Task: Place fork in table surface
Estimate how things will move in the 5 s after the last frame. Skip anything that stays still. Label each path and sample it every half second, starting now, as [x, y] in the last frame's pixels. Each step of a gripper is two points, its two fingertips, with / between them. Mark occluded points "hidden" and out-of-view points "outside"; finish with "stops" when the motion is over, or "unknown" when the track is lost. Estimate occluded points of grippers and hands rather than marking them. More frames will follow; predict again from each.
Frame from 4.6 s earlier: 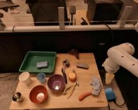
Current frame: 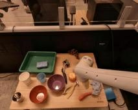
orange peach: [72, 76] [72, 76] [72, 76] [72, 76] [72, 76] [72, 76] [72, 77] [72, 78] [72, 79] stops
robot's right gripper: [86, 87]/[76, 74] [84, 88]/[73, 76] [82, 87]/[71, 77] [83, 81]/[73, 70] [82, 80]/[73, 69] [82, 80]/[73, 69] [80, 80]/[71, 70] [78, 81]/[69, 72] [76, 80]/[71, 75] [74, 77]/[74, 76] [74, 77]/[73, 76]

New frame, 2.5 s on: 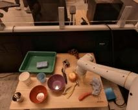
orange peach: [72, 76] [72, 77] [72, 78] [72, 79] [72, 79] [72, 79] [71, 79] [71, 79] stops
robot's right gripper: [82, 80]/[73, 69] [80, 80]/[71, 70] [78, 81]/[69, 72] [76, 80]/[71, 75] [74, 77]/[74, 76] [74, 77]/[73, 76] [74, 77]/[73, 77] [74, 75]/[73, 75] [74, 71]/[73, 70] [75, 71]/[73, 69] [79, 74]/[72, 67]

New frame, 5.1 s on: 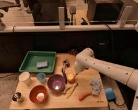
metal fork: [74, 78] [74, 78] [74, 78] [74, 78] [74, 78] [74, 77] [75, 75] [76, 73] [77, 73] [77, 75] [78, 77]
orange peach: [71, 78] [71, 78] [71, 78] [71, 78] [71, 78] [70, 76] [69, 73] [70, 75] stops
robot's right gripper: [80, 75]/[71, 67] [81, 77]/[71, 68] [79, 77]/[70, 70] [76, 75]/[74, 74] [76, 75]/[75, 75] [76, 75]/[76, 74] [79, 71]/[78, 70] [80, 68]/[79, 68] [80, 69]/[79, 69] [81, 71]/[80, 70] [82, 76]/[79, 72]

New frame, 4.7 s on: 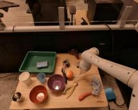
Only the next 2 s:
metal fork: [78, 76] [78, 78] stops
robot's right gripper: [81, 72]/[80, 71] [83, 78]/[79, 71] [85, 80]/[78, 69] [85, 79]/[78, 68] [85, 78]/[78, 66]

